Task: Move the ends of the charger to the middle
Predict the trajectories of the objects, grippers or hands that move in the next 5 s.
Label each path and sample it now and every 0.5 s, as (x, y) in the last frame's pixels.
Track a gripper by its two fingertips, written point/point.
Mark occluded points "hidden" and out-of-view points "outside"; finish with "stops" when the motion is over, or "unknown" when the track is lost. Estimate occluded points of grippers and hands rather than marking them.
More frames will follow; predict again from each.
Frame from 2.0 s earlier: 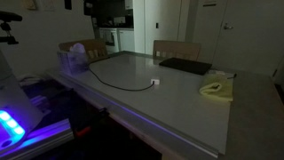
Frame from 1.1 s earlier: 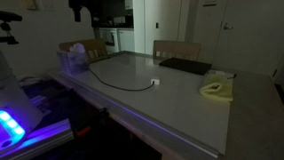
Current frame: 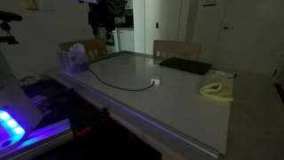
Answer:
gripper: (109, 38)/(96, 35) (111, 36)/(100, 33) (115, 39)/(104, 36) (115, 48)/(105, 46) (114, 50)/(106, 47) (107, 51)/(99, 49) (106, 54)/(98, 52) (106, 55)/(99, 53) (103, 56)/(97, 54) stops

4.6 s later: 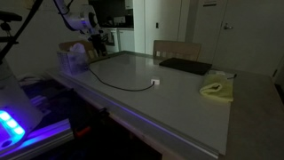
gripper: (104, 56)/(99, 53) (104, 57)/(98, 55) (106, 57)/(101, 54) (106, 59)/(101, 55) (106, 58)/(101, 55) (107, 58)/(103, 55) (107, 59)/(103, 57) (105, 59)/(102, 58) (103, 59)/(103, 59) (103, 59)/(103, 59) (105, 57)/(104, 57)

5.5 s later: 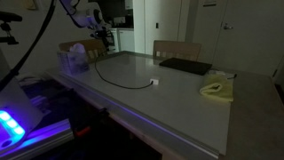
gripper: (108, 50)/(108, 50) (115, 49)/(115, 49) (117, 50)/(117, 49) (128, 51)/(129, 51) (133, 54)/(133, 54) (132, 54)/(133, 54) (137, 55)/(137, 54) (136, 56)/(137, 56) (135, 59)/(136, 59) (140, 65)/(140, 65) (139, 66)/(139, 66)

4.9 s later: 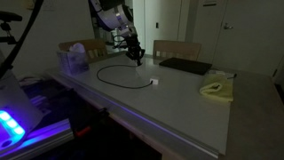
gripper: (139, 66)/(140, 66) (137, 67)/(138, 66) (132, 71)/(132, 71) (132, 71)/(133, 71) (133, 68)/(133, 68) (131, 69)/(132, 70) (131, 70)/(131, 70) (135, 71)/(135, 71) (135, 71)/(136, 71) (137, 74)/(137, 74) (136, 77)/(137, 78)

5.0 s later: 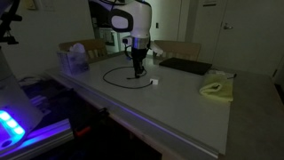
gripper: (136, 77)/(137, 78) (126, 71)/(131, 75) (122, 66)/(134, 69) (122, 67)/(134, 70) (126, 66)/(138, 68) (134, 66)/(147, 67) (141, 66)/(154, 67) (141, 66)/(155, 67) (150, 70)/(164, 72) (152, 71)/(167, 73) (149, 73)/(164, 76)

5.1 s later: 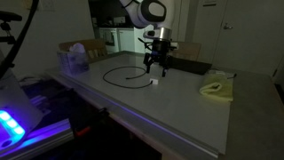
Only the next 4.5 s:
white charger with black cable: (132, 79) (132, 79) (132, 79) (132, 79) (131, 78) (130, 77) (127, 75) (127, 75) (129, 73) (130, 71)
gripper: (148, 74)/(163, 77) (146, 76)/(161, 79) (146, 78)/(160, 82) (151, 83)/(160, 86) (149, 82)/(157, 84) (144, 79)/(153, 78) (139, 75)/(147, 74) (139, 75)/(147, 74) (141, 69)/(148, 67) (139, 66)/(144, 64)

